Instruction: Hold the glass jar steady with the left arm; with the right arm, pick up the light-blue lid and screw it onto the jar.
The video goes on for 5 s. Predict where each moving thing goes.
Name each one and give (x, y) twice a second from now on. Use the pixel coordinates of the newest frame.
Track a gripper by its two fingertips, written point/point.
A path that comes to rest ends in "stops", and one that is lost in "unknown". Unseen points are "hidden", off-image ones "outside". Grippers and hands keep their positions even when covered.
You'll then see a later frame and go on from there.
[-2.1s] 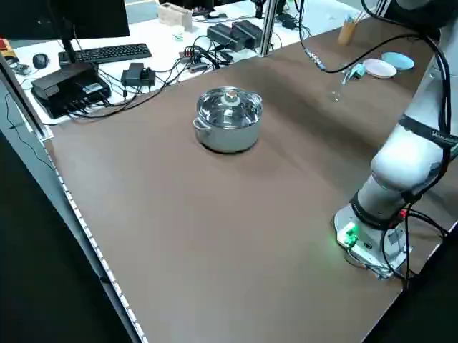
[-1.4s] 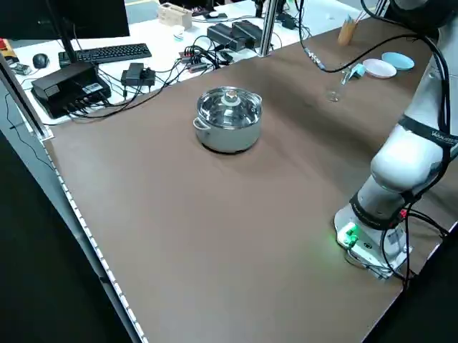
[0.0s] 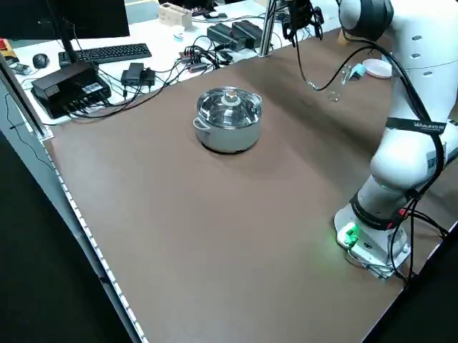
left gripper: (293, 46)/(321, 39) (298, 45)/(320, 46) (301, 46)/(318, 53) (301, 50)/(317, 61) (302, 56)/(315, 71) (302, 64)/(313, 81) (303, 72)/(311, 92) (305, 75)/(312, 96) (310, 79)/(314, 100) (314, 82)/(317, 104) (316, 83)/(320, 104)

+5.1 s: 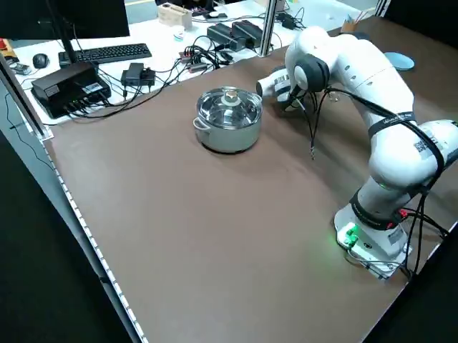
left gripper: (316, 83)/(320, 104) (321, 82)/(327, 102) (326, 80)/(335, 100) (331, 79)/(342, 97) (335, 77)/(347, 94) (338, 76)/(350, 91) (340, 79)/(349, 90) stops
right gripper: outside outside outside outside outside (369, 31)/(383, 38) (364, 43)/(379, 50) (360, 55)/(375, 63) (357, 60)/(371, 68) (354, 65)/(368, 73) (354, 66)/(366, 73)

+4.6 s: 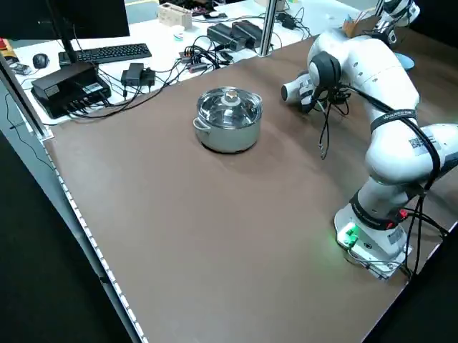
right gripper: (354, 66)/(367, 74) (354, 67)/(365, 73) (355, 65)/(364, 70) (357, 48)/(367, 53) (360, 32)/(370, 36) (360, 25)/(372, 28) (359, 28)/(371, 31) (359, 31)/(370, 34) (356, 38)/(367, 40) (353, 44)/(364, 48) (350, 51)/(360, 55)

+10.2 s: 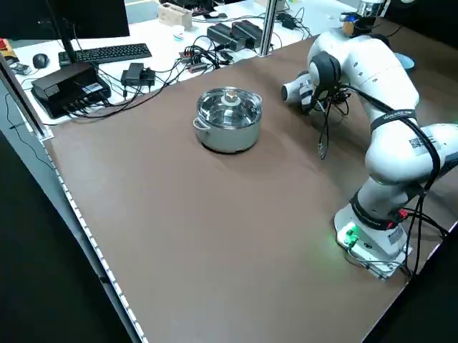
right gripper: (339, 60)/(359, 66) (339, 57)/(358, 63) (339, 53)/(357, 61) (339, 51)/(357, 59) (340, 52)/(358, 56) (341, 54)/(360, 53) (342, 56)/(361, 52) (341, 60)/(360, 56) (341, 63)/(359, 60) (342, 65)/(357, 62) (344, 66)/(355, 64)

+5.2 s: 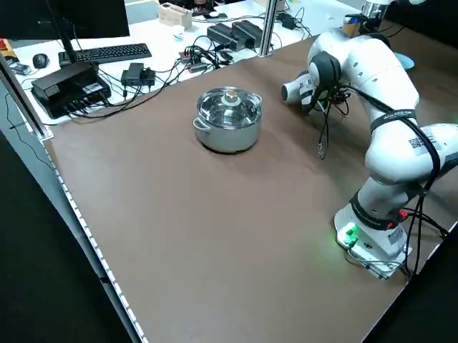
right gripper: (344, 66)/(354, 64) (344, 65)/(354, 66) (345, 64)/(354, 67) (345, 63)/(353, 68) (346, 62)/(352, 68) (345, 60)/(353, 70) (346, 53)/(357, 63) (350, 41)/(365, 48) (355, 28)/(373, 32) outside outside

